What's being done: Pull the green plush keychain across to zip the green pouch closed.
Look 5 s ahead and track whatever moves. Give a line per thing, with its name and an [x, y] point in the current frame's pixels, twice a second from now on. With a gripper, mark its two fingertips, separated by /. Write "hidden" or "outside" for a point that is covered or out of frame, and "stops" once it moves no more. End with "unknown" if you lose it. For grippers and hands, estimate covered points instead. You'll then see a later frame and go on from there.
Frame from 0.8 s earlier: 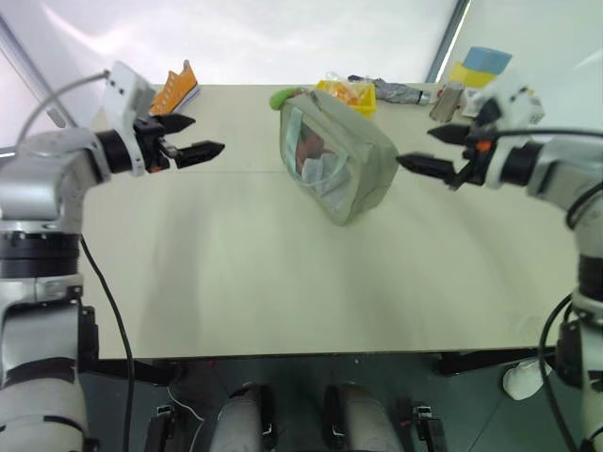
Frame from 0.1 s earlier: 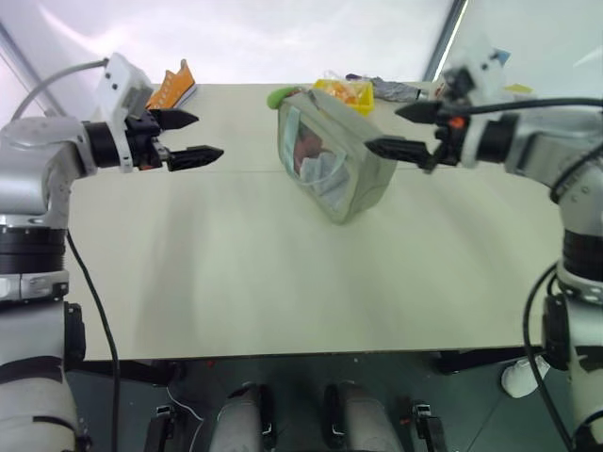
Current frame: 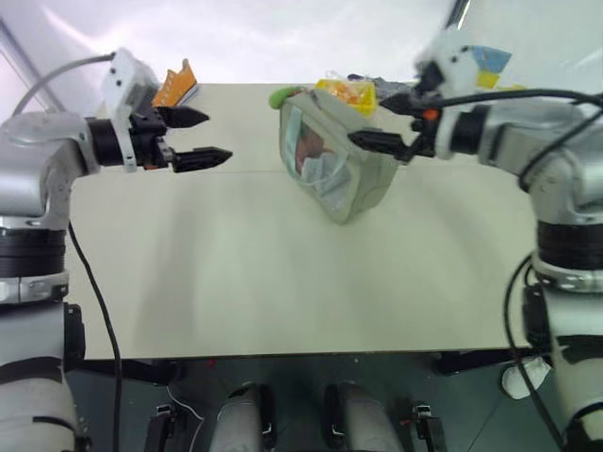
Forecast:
green pouch with clear window: [337, 155] [337, 155] [318, 176] [300, 200] [297, 208] [297, 209] [296, 209] stops
green plush ring keychain: [286, 98] [288, 97] [249, 138] [215, 178] [210, 188] [211, 189] [208, 185] [258, 163] [257, 165] stops
left gripper: [210, 118]/[234, 153] [226, 123]/[251, 164] [201, 127]/[227, 168] [179, 138]/[206, 178] [175, 157]/[201, 191] [192, 176]/[211, 201] [204, 186]/[208, 191] [248, 167]/[253, 173] [218, 158]/[236, 201] [217, 176]/[229, 201] [217, 193]/[222, 201]
right gripper: [378, 103]/[347, 136] [352, 139]/[337, 152] [344, 161]/[333, 172] [346, 175]/[340, 199] [360, 176]/[357, 202] [360, 194]/[355, 210] [358, 202]/[352, 213] [353, 198]/[348, 207] [354, 197]/[349, 206] [357, 182]/[350, 203] [359, 167]/[351, 199]

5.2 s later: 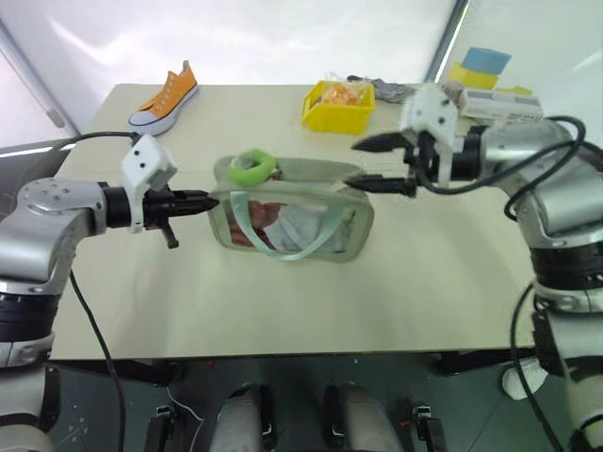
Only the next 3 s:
green plush ring keychain: [252, 168] [253, 170] [255, 166] [304, 151] [376, 155] [380, 193] [385, 231]
left gripper: [216, 198]/[220, 202] [218, 200]/[221, 204] [218, 199]/[222, 204] [219, 199]/[223, 204] [216, 198]/[223, 207] [209, 190]/[224, 211] [202, 182]/[224, 215]
right gripper: [351, 147]/[343, 182] [265, 156]/[260, 195] [256, 154]/[252, 183] [310, 150]/[305, 161] [385, 142]/[379, 156] [402, 152]/[388, 176] [418, 163]/[398, 196]

